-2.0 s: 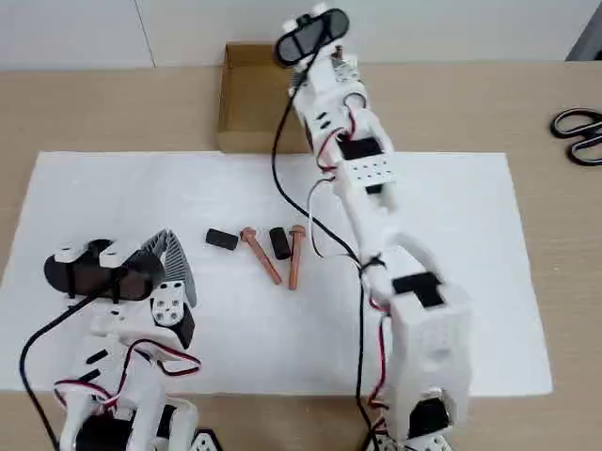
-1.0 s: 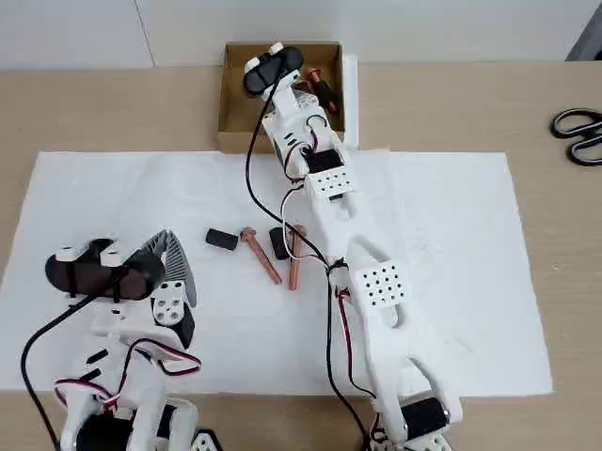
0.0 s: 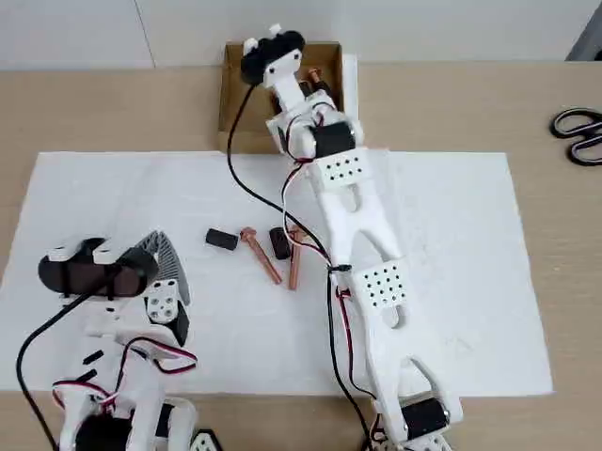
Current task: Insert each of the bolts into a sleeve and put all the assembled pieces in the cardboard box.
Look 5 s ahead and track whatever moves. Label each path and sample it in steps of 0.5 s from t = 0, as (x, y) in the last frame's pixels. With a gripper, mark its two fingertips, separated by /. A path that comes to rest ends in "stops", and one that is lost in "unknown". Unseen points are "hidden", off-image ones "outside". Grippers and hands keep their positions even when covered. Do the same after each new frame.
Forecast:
copper bolt: (295, 256) (295, 256) (295, 256) (295, 256) (295, 256) (295, 256) (295, 256) (295, 256) (295, 256) (303, 257) (312, 257)
left gripper: (155, 231)/(161, 232) (152, 231)/(158, 232) (152, 231)/(158, 232) (152, 231)/(158, 232) (152, 231)/(157, 232) (140, 237)/(146, 237) (126, 244)/(133, 244) (125, 247)/(131, 247) stops
right gripper: (277, 118)/(299, 111) (283, 151)/(306, 144) (285, 135)/(308, 128) (291, 112)/(313, 105) (298, 89)/(319, 82) (299, 145)/(320, 140) (300, 222)/(320, 218) (285, 227)/(306, 223) (281, 243)/(303, 239) (291, 246)/(311, 243) (303, 245)/(320, 243)

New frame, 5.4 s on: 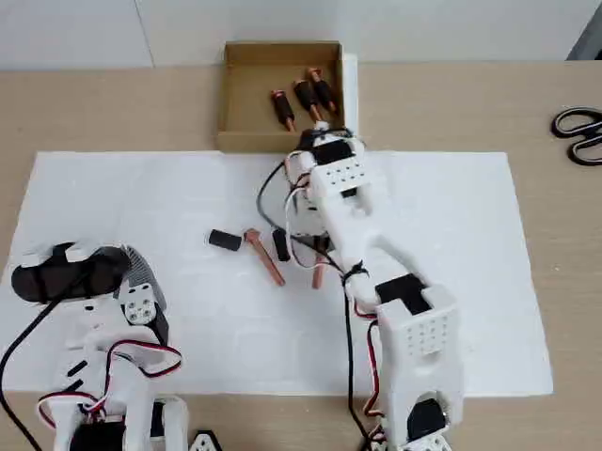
copper bolt: (320, 257) (273, 263) (227, 268) (231, 281) (238, 285) (237, 283) (236, 283) (235, 284) (234, 285) (231, 287) (229, 287)
left gripper: (121, 247)/(128, 246) (121, 247)/(128, 247) (121, 247)/(128, 247) (46, 285)/(53, 285) (39, 290)/(46, 290) (39, 290)/(46, 290) (39, 290)/(46, 290) (39, 290)/(46, 290) (39, 290)/(46, 290) (40, 290)/(47, 290) (44, 288)/(51, 288)
right gripper: (313, 244)/(328, 242) (264, 252)/(279, 248) (215, 259)/(230, 254) (215, 273)/(232, 266) (216, 273)/(240, 264) (214, 251)/(238, 240) (215, 244)/(238, 232) (217, 249)/(238, 236) (217, 256)/(237, 238) (217, 256)/(234, 239) (217, 236)/(233, 220)

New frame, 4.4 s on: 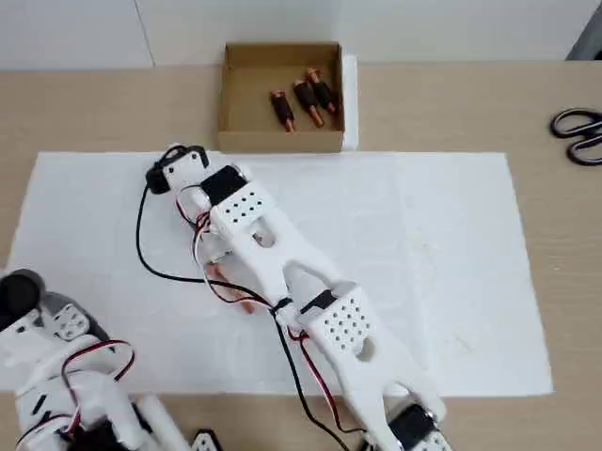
copper bolt: (231, 287) (229, 287) (228, 288) (228, 288) (228, 288) (228, 288) (228, 288) (228, 288) (220, 283) (245, 202) (218, 154)
copper bolt: (267, 261) hidden (267, 263) (267, 263) (267, 263) (267, 263) (267, 263) (267, 263) (247, 266) (232, 272) (232, 272)
black sleeve: hidden hidden hidden (310, 237) (349, 220) (358, 224) (358, 233) (357, 236) (357, 236) (358, 218) (335, 205)
black sleeve: hidden hidden (283, 244) (283, 244) (283, 244) (283, 244) (283, 244) (283, 244) (265, 249) (241, 255) (241, 255)
left gripper: (39, 290)/(46, 290) (44, 289)/(50, 289) (76, 286)/(82, 286) (92, 267)/(98, 267) (140, 244)/(157, 240) (173, 254)/(192, 250) (198, 273)/(218, 269) (212, 291)/(250, 275) (206, 284)/(223, 279) (232, 203)/(250, 195) (209, 154)/(227, 148)
right gripper: (217, 260)/(234, 242) (217, 240)/(233, 224) (220, 224)/(234, 209) (290, 239)/(299, 223) (346, 227)/(352, 211) (355, 230)/(361, 214) (355, 239)/(360, 223) (355, 242)/(360, 226) (355, 242)/(360, 226) (354, 224)/(362, 209) (327, 214)/(344, 202)

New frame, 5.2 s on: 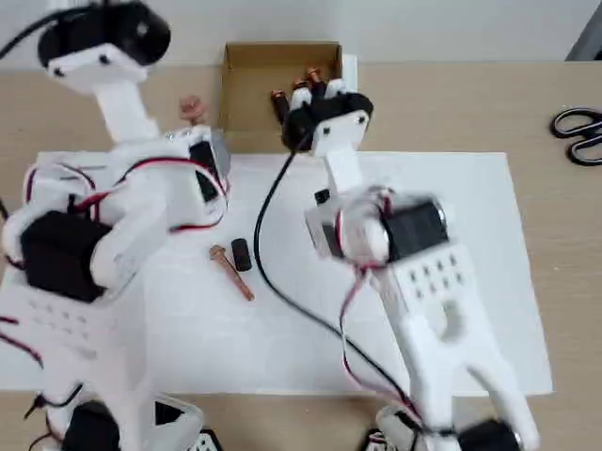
copper bolt: (207, 134) (213, 132) (270, 136) (304, 145) (332, 184) (337, 202) (354, 204) (373, 195) (384, 160) hidden hidden
black sleeve: (325, 199) hidden (340, 193) (338, 210) (338, 211) (338, 212) (354, 210) (370, 209) hidden hidden hidden
left gripper: (199, 134)/(218, 130) (203, 126)/(223, 120) (259, 129)/(280, 127) (289, 135)/(317, 135) (320, 173)/(348, 179) (326, 193)/(356, 204) (260, 156)/(280, 163) (187, 132)/(198, 133) (133, 179)/(141, 180) (92, 190)/(100, 190) (98, 199)/(106, 198)
right gripper: (317, 210)/(337, 199) (317, 194)/(339, 186) (325, 195)/(353, 188) (324, 212)/(349, 201) (324, 212)/(349, 202) (324, 212)/(349, 202) (341, 208)/(367, 200) (359, 198)/(385, 191) (358, 156)/(382, 151) (315, 100)/(334, 95) (306, 92)/(324, 88)

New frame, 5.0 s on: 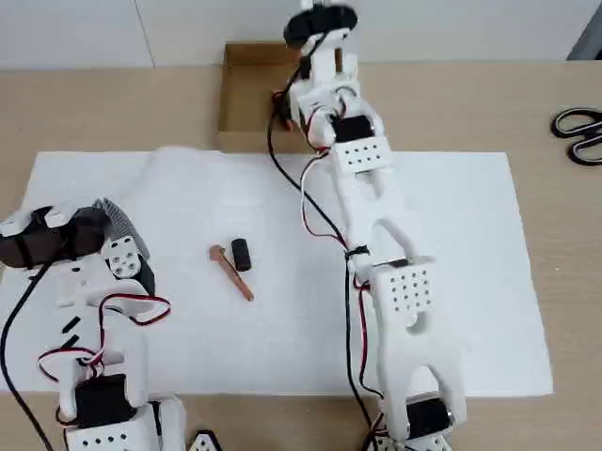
copper bolt with black sleeve: (283, 110) (283, 110) (283, 110) (267, 115) (251, 120) stops
black sleeve: (241, 255) (241, 255) (241, 255) (241, 255) (241, 255) (241, 255) (241, 255) (241, 255) (241, 255) (248, 255) (287, 237)
left gripper: (98, 199)/(106, 198) (98, 199)/(106, 198) (98, 199)/(106, 198) (108, 221)/(116, 220) (117, 244)/(126, 243) (110, 258)/(119, 257) (112, 265)/(121, 264) (115, 272)/(123, 270) (116, 274)/(124, 272) (116, 274)/(124, 272) (113, 261)/(122, 259)
right gripper: (306, 92)/(324, 88) (303, 105)/(321, 101) (303, 109)/(321, 105) (291, 124)/(315, 118) (279, 139)/(309, 131) (281, 167)/(309, 159) (268, 220)/(291, 215) (236, 241)/(261, 232) (228, 255)/(256, 245) (238, 254)/(260, 247) (276, 232)/(298, 228)

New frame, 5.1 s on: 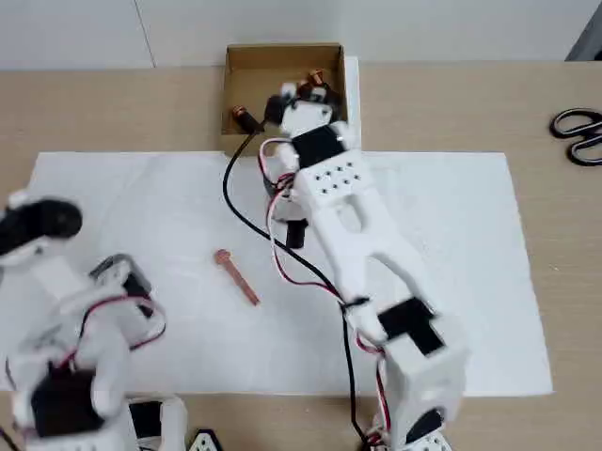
copper bolt: (237, 277) (237, 277) (237, 277) (237, 277) (237, 277) (245, 263) (266, 221) (283, 162) (293, 109) (292, 90) (342, 117)
black sleeve: (296, 232) (316, 219) (383, 183) (402, 179) (401, 186) (400, 199) hidden hidden (382, 195) (368, 196) (363, 204)
left gripper: (112, 257)/(121, 256) (199, 257)/(219, 251) (217, 270)/(245, 259) (222, 277)/(258, 267) (223, 283)/(263, 275) (231, 271)/(262, 265) (256, 229)/(274, 223) (274, 170)/(293, 164) (286, 118)/(306, 112) (287, 105)/(309, 101) (335, 134)/(357, 134)
right gripper: (285, 227)/(308, 224) (303, 214)/(327, 212) (371, 183)/(395, 182) (389, 179)/(414, 179) (389, 184)/(413, 184) (404, 188)/(428, 189) (418, 182)/(442, 182) (392, 187)/(417, 185) (369, 189)/(393, 185) (356, 183)/(380, 177) (349, 192)/(375, 184)

